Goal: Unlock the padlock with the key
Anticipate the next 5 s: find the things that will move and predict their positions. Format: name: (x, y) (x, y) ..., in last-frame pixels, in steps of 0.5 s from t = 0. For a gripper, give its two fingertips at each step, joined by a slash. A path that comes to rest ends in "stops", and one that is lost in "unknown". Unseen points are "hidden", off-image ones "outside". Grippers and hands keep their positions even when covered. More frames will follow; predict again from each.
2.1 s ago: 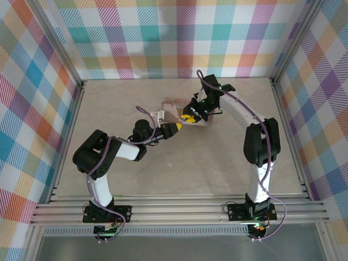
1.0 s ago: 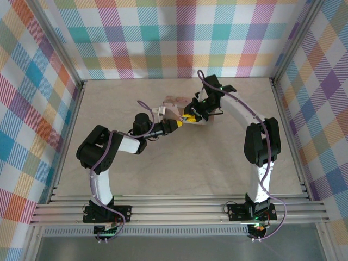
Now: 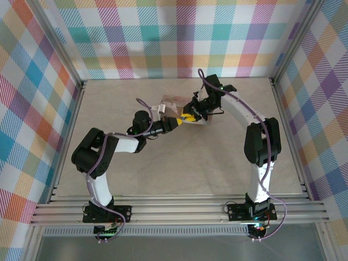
small blue padlock: (184, 117) (183, 123) (181, 129) (181, 132) (182, 132) (183, 132) (184, 133) (184, 133) (183, 133) (184, 134) (187, 134)
small silver key: (182, 120) (181, 126) (180, 132) (180, 135) (181, 135) (181, 136) (181, 136) (181, 136) (181, 137) (182, 138) (184, 137)
robot's left gripper: (181, 121)/(181, 121) (182, 126)/(182, 126) (181, 134)/(181, 134) (180, 137)/(180, 137) (180, 137)/(180, 137) (179, 137)/(179, 137) (181, 138)/(181, 138) (181, 138)/(181, 138) (182, 139)/(182, 139) (180, 139)/(182, 140) (175, 139)/(180, 140)
robot's right gripper: (182, 117)/(184, 119) (182, 121)/(184, 123) (182, 129)/(184, 131) (179, 130)/(182, 132) (180, 129)/(187, 134) (178, 129)/(186, 134) (180, 130)/(186, 134) (180, 130)/(186, 135) (184, 132)/(185, 133) (184, 133)/(185, 134) (184, 130)/(185, 131)

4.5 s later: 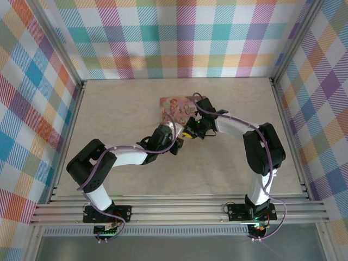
pink illustrated tin box: (184, 114) (187, 113) (189, 113) (192, 113) (193, 112) (194, 111) (195, 109) stops
small blue padlock: (184, 134) (187, 134) (190, 133) (192, 132) (195, 130) (198, 128) (199, 127) (198, 126) (198, 125) (201, 124) (206, 127)
small silver key: (182, 138) (184, 137) (187, 136) (189, 136) (192, 134) (195, 132) (196, 130) (195, 130) (196, 129) (199, 127) (203, 130)
robot's left gripper: (180, 139)/(182, 140) (176, 139)/(180, 140) (165, 139)/(169, 139) (163, 141)/(167, 141) (161, 144)/(165, 144) (160, 143)/(164, 143) (157, 142)/(162, 142) (152, 139)/(158, 139) (150, 138)/(156, 138) (147, 138)/(154, 138) (135, 136)/(155, 135)
robot's right gripper: (184, 133)/(185, 134) (184, 130)/(185, 131) (188, 132)/(189, 133) (195, 130)/(195, 132) (197, 126)/(198, 128) (199, 123)/(200, 124) (204, 122)/(205, 123) (201, 119)/(201, 120) (200, 124)/(201, 125) (204, 119)/(204, 120) (205, 123)/(206, 124)

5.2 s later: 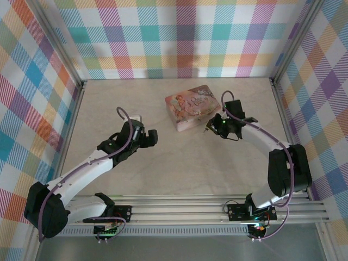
small blue padlock: (207, 128) (231, 116) (245, 115) (246, 111) (248, 107) hidden hidden (247, 105) stops
small silver key: (204, 132) (227, 122) (244, 122) (247, 116) (249, 111) hidden hidden (250, 110) stops
robot's left gripper: (132, 135)/(152, 133) (139, 129)/(159, 127) (155, 124)/(173, 123) (169, 119)/(187, 119) (166, 121)/(184, 121) (153, 114)/(173, 116) (124, 116)/(145, 118) (108, 121)/(127, 121) (111, 124)/(128, 122) (109, 130)/(126, 128) (112, 126)/(129, 124)
robot's right gripper: (208, 126)/(209, 127) (231, 114)/(232, 115) (245, 113)/(246, 113) (247, 110)/(248, 110) (245, 106)/(254, 105) (239, 110)/(256, 110) (230, 116)/(249, 117) (231, 129)/(250, 131) (235, 130)/(254, 132) (233, 127)/(251, 129) (232, 126)/(249, 127)

